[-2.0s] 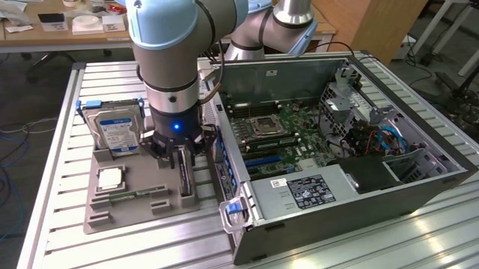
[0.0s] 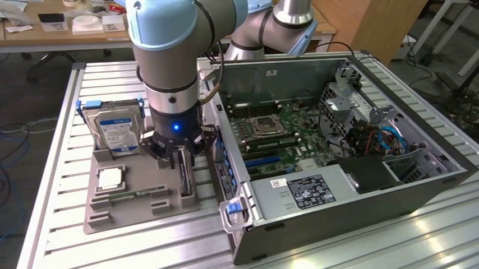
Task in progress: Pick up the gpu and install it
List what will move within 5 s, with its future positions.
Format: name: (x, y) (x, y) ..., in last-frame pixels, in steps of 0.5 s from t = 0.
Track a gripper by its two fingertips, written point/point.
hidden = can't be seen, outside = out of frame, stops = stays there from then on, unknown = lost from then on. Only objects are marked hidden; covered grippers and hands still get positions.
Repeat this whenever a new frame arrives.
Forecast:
graphics card: (183, 167) (183, 167) (184, 167) (184, 167) (184, 167) (184, 167) (184, 167) (184, 164) (183, 160) (182, 155) (181, 151)
gripper: (192, 163)/(173, 166) (190, 164)/(176, 166) (190, 164)/(176, 166) (187, 164)/(178, 165) (187, 164)/(178, 165) (187, 164)/(178, 165) (187, 164)/(178, 166) (187, 164)/(178, 165) (187, 161)/(178, 162) (186, 155)/(177, 156) (186, 148)/(176, 149)

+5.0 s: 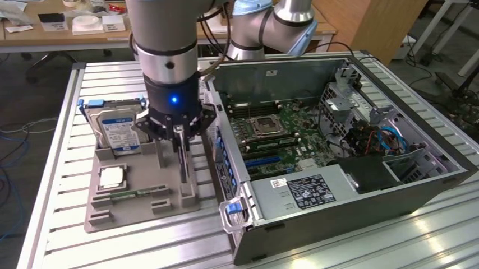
graphics card: (181, 151) (180, 143) (179, 135) (179, 128) (179, 120) (178, 113) (178, 109) (177, 105) (177, 101) (177, 98) (177, 96)
gripper: (186, 148)/(176, 149) (185, 141)/(176, 142) (184, 132)/(175, 134) (184, 124)/(173, 125) (183, 116)/(173, 117) (183, 111)/(172, 112) (182, 106)/(171, 107) (182, 100)/(171, 101) (182, 97)/(170, 98) stops

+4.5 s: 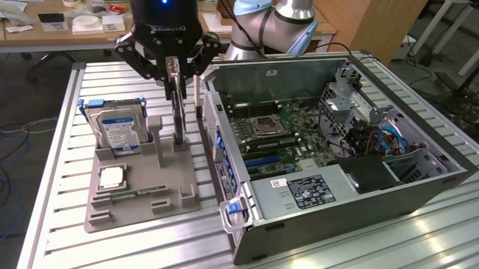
graphics card: (177, 98) (177, 96) (177, 94) (183, 93) (193, 92) (202, 91) (213, 91) (225, 90) (237, 89) (248, 89) (258, 88)
gripper: (182, 96)/(170, 97) (181, 94)/(170, 95) (181, 94)/(170, 95) (187, 92)/(175, 93) (197, 91)/(186, 92) (205, 90)/(194, 91) (216, 89)/(205, 90) (228, 88)/(217, 88) (239, 86)/(229, 87) (250, 85)/(240, 86) (260, 84)/(250, 84)

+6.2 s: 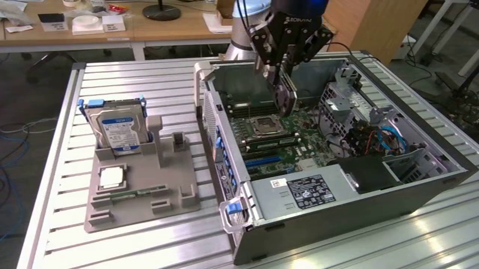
graphics card: (281, 85) (289, 84) (298, 83) (306, 82) (315, 81) (325, 79) (332, 77) (338, 76) stops
gripper: (282, 81)/(273, 82) (290, 80)/(281, 80) (298, 79)/(289, 79) (307, 77)/(299, 78) (317, 76)/(309, 77) (326, 75)/(318, 76) (335, 74)/(327, 74) (343, 73)/(336, 73) (348, 72)/(340, 73) stops

